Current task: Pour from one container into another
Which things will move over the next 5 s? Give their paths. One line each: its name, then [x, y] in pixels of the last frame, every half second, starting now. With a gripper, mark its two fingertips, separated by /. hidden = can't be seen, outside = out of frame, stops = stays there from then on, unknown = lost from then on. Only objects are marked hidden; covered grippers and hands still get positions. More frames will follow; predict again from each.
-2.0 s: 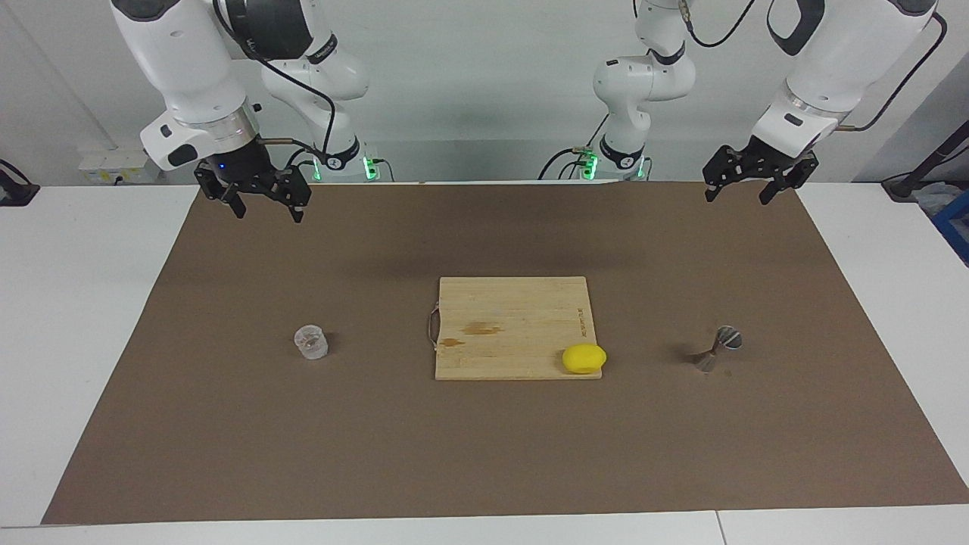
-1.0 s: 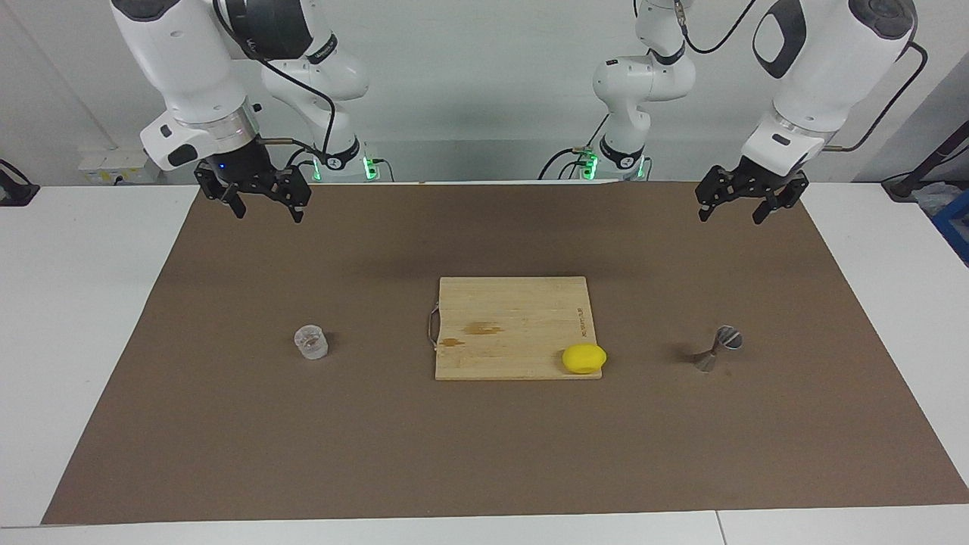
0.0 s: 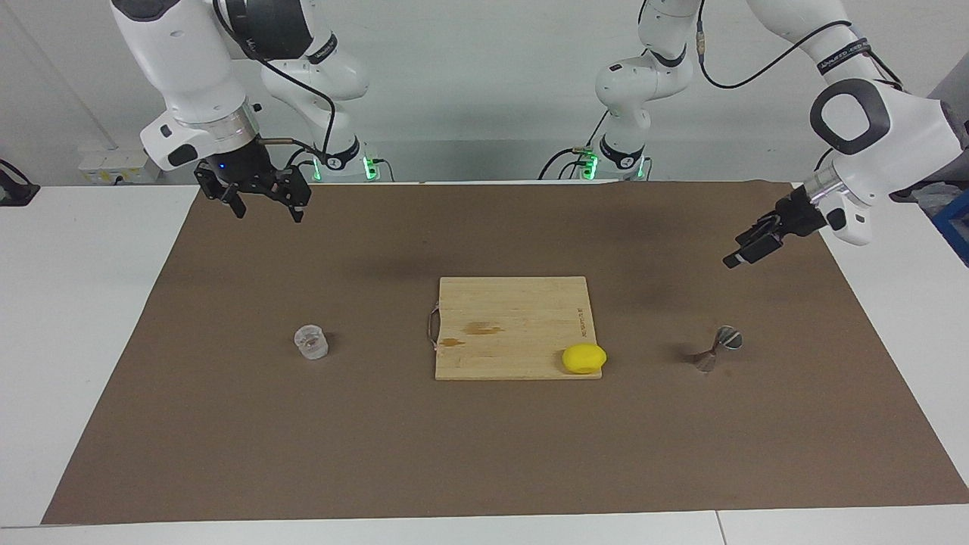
metal jigger: [719, 348] [719, 348] [719, 348] [719, 348] [719, 348] [719, 348] [719, 348] [716, 350] [690, 342] [611, 320] [516, 310]
robot's left gripper: [730, 265]/[740, 244] [759, 307]/[729, 276] [757, 331]/[719, 300] [763, 340]/[721, 312] [754, 347]/[712, 319] [750, 350]/[710, 325] [746, 350]/[714, 330] [740, 348]/[717, 334] [710, 335]/[688, 317] [608, 315]/[592, 293] [527, 308]/[512, 288]

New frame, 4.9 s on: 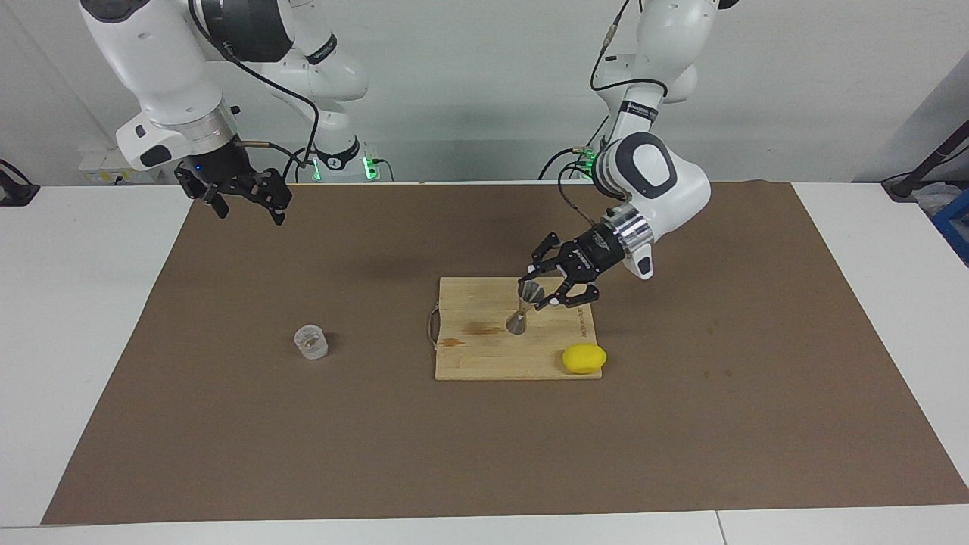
metal jigger: [524, 307] [491, 319] [474, 326] stops
robot's left gripper: [538, 308]/[523, 287] [494, 317]/[480, 298] [481, 330]/[467, 310] [479, 331]/[465, 312] [480, 334]/[466, 312] [488, 336]/[463, 299] [500, 313]/[477, 280] [597, 336]/[571, 310] [672, 329]/[668, 306] [689, 284]/[715, 264] [685, 247]/[727, 239]
robot's right gripper: [227, 214]/[279, 220] [227, 214]/[279, 220] [231, 220]/[276, 227] [236, 245]/[274, 260] [255, 281]/[278, 308] [259, 312]/[264, 348] [276, 330]/[274, 369] [283, 337]/[277, 376] [305, 331]/[303, 368] [313, 330]/[310, 366] [315, 338]/[314, 358]

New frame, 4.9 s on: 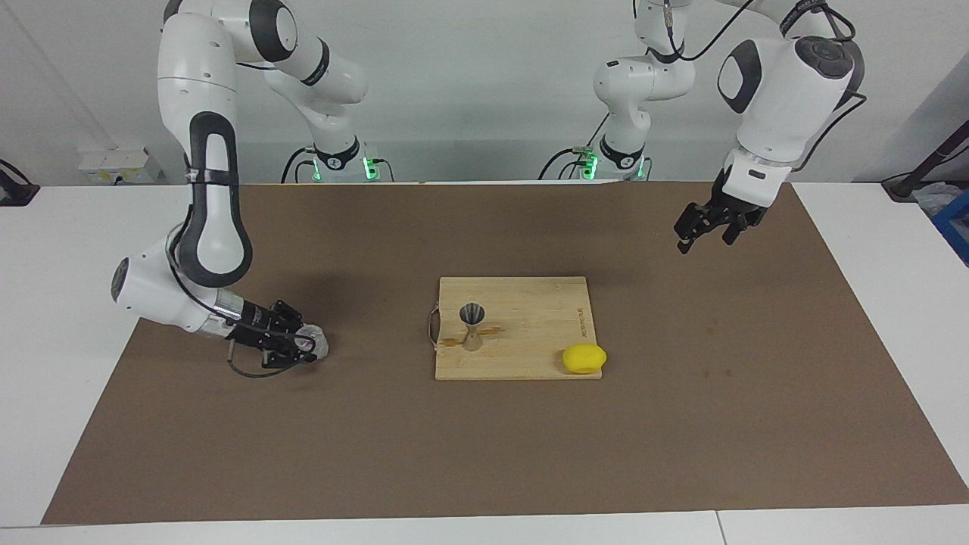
small clear cup: [312, 342] [327, 339] [351, 338] [394, 331] [435, 323] [441, 321] [435, 321] [440, 317] stops
robot's left gripper: [684, 250]/[725, 242] [691, 209]/[738, 208] [704, 185]/[753, 185] stops
robot's right gripper: [315, 338]/[314, 358] [328, 335]/[326, 355] [360, 333]/[357, 355] [396, 328]/[394, 351] [431, 322]/[429, 344] [440, 319]/[443, 339] [433, 315]/[439, 334] [437, 313]/[445, 332] stops

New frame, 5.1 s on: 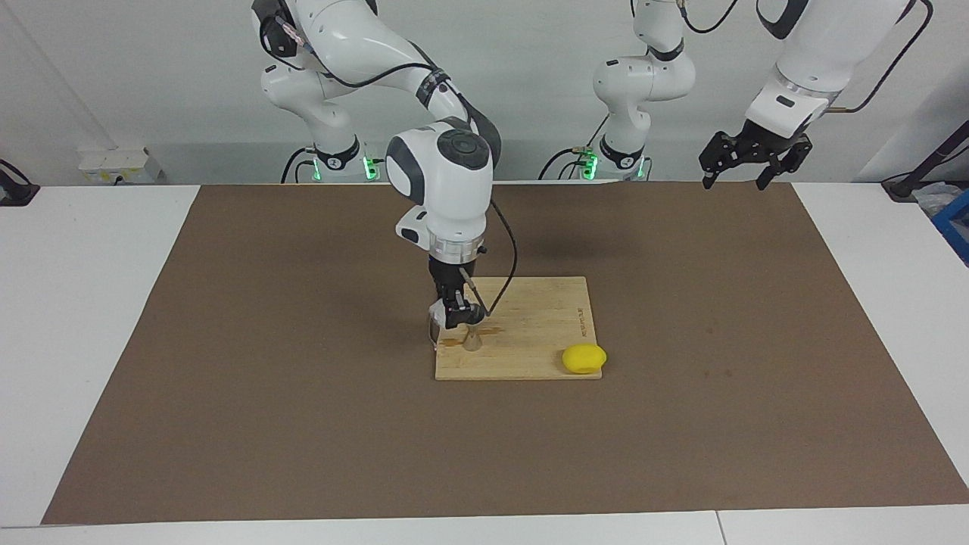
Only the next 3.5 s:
small clear cup: [444, 313] [394, 328] [345, 342] [310, 344] [303, 341] stops
robot's right gripper: [442, 307]/[450, 326] [419, 316]/[422, 338] [350, 336]/[348, 359] [313, 337]/[308, 359] [304, 327]/[294, 362] [272, 300]/[281, 331] [258, 288]/[295, 297] [254, 258]/[304, 260]

